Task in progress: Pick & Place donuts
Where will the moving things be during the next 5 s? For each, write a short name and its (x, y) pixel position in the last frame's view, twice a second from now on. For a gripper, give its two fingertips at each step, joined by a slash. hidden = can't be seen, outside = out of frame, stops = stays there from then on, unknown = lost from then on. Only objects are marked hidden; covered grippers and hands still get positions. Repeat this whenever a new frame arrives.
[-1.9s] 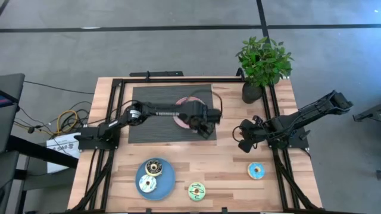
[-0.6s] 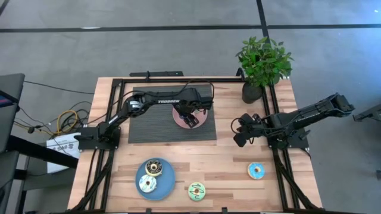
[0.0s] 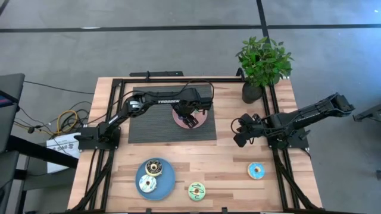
robot's left gripper: (177, 114)/(182, 121) (176, 114)/(182, 121) (176, 113)/(181, 120) (179, 115)/(184, 122) (178, 113)/(186, 123) (192, 113)/(201, 122) (202, 136)/(213, 145) (198, 156)/(211, 165) (196, 166)/(208, 176) (205, 174)/(213, 187) (204, 171)/(215, 181)
robot's right gripper: (237, 130)/(237, 130) (237, 130)/(237, 130) (237, 130)/(237, 130) (237, 130)/(237, 130) (237, 130)/(237, 130) (237, 130)/(237, 130) (238, 133)/(238, 133) (240, 133)/(240, 133) (241, 142)/(241, 142) (246, 154)/(246, 154) (249, 152)/(249, 152)

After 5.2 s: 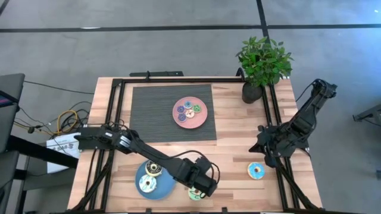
robot's left gripper: (200, 172)/(210, 182) (191, 178)/(199, 190) (192, 179)/(199, 192) (189, 179)/(197, 190) (190, 180)/(196, 188) (192, 177)/(199, 184) (192, 175)/(199, 183) (190, 176)/(197, 187) stops

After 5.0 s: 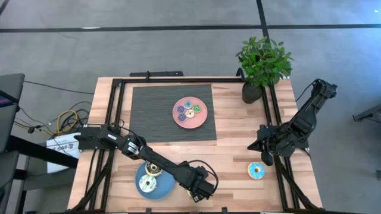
large green striped donut: (195, 189) (195, 189) (190, 190) (190, 190) (190, 190) (190, 190) (190, 190) (189, 190) (189, 190) (188, 190) (185, 188)
robot's left gripper: (189, 177)/(195, 188) (191, 179)/(195, 187) (183, 183)/(188, 189) (187, 180)/(192, 186) (185, 177)/(191, 188) (183, 177)/(188, 188) (184, 177)/(188, 189) (184, 179)/(188, 190) (184, 181)/(187, 189) stops

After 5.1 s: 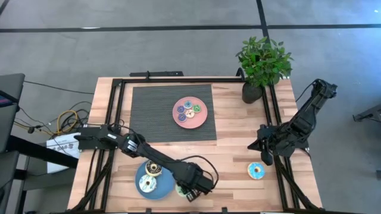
large green striped donut: (184, 188) hidden hidden hidden hidden (162, 183) (161, 183) (161, 183) hidden hidden (161, 183)
robot's left gripper: (179, 182)/(183, 188) (170, 185)/(174, 191) (170, 181)/(173, 188) (150, 173)/(154, 179) (153, 174)/(158, 179) (157, 179)/(161, 184) (154, 177)/(160, 183) (154, 176)/(161, 184) (164, 169)/(173, 176) (206, 170)/(206, 171) (220, 161)/(220, 161)
robot's right gripper: (248, 148)/(248, 148) (248, 148)/(248, 148) (247, 144)/(247, 144) (245, 140)/(245, 140) (243, 136)/(243, 136) (243, 135)/(243, 135) (243, 136)/(243, 136) (244, 137)/(244, 137) (244, 137)/(244, 137) (244, 138)/(244, 138) (252, 149)/(252, 149)

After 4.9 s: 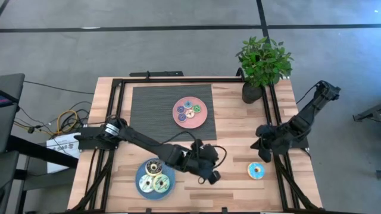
large blue sprinkled donut: (256, 171) (256, 171) (256, 171) (256, 171) (255, 171) (251, 169) (206, 162) (171, 168) (166, 171) stops
robot's left gripper: (219, 158)/(219, 158) (209, 151)/(209, 151) (178, 144)/(178, 144) (174, 142)/(174, 142) (174, 142)/(174, 142) (173, 146)/(173, 146) (165, 147)/(165, 147) (156, 142)/(156, 142) stops
robot's right gripper: (251, 147)/(251, 147) (256, 153)/(256, 153) (258, 161)/(260, 158) (258, 173)/(260, 161) (255, 169)/(257, 160) (252, 167)/(253, 163) (209, 156)/(210, 153) (167, 169)/(168, 166) (168, 169)/(169, 166) (167, 171)/(170, 163) (173, 165)/(175, 155)

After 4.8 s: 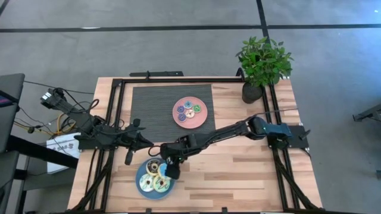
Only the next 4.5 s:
robot's left gripper: (154, 145)/(154, 145) (159, 145)/(159, 145) (173, 134)/(173, 134) (157, 120)/(157, 120) (150, 124)/(150, 124) (149, 129)/(149, 129) stops
robot's right gripper: (168, 170)/(171, 160) (185, 156)/(185, 154) (213, 136)/(213, 136) (227, 126)/(227, 126) (225, 117)/(225, 117) (224, 120)/(224, 120) (223, 127)/(223, 127) (232, 128)/(232, 128) (239, 126)/(239, 126) (238, 123)/(238, 123)

